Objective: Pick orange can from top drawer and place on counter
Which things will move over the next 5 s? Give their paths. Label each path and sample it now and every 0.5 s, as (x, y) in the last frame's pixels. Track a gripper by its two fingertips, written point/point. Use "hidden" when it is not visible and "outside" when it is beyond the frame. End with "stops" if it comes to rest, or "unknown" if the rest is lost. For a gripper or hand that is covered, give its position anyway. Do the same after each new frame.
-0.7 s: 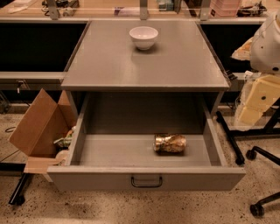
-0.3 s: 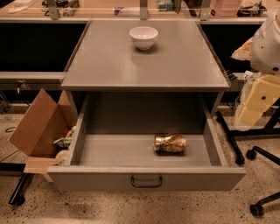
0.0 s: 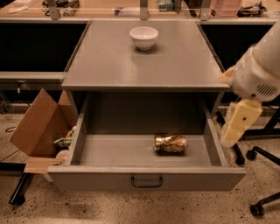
orange can: (170, 143) (170, 143) (170, 143) (170, 143) (170, 143) (170, 143) (170, 143) (172, 143) (179, 136) (189, 124) (196, 111)
robot gripper: (226, 144)/(219, 79) (219, 153)/(210, 93) (203, 156)/(194, 101) (185, 157)/(177, 107) (176, 158)/(169, 113) (170, 158)/(164, 120) (169, 155)/(165, 129) (170, 151)/(167, 135) (177, 143)/(175, 127) (189, 131)/(187, 114) (196, 119)/(193, 101)

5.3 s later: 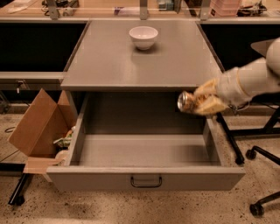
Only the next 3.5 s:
orange can: (196, 104) (194, 77) (191, 65) (186, 60) (182, 56) (179, 56) (176, 57) (175, 57)
robot gripper: (196, 112)/(194, 94) (193, 85)/(191, 66) (189, 73)/(188, 55) (185, 67)/(184, 52) (180, 62)/(180, 49) (179, 66)/(184, 45) (178, 70)/(187, 41) (177, 73)/(189, 38)

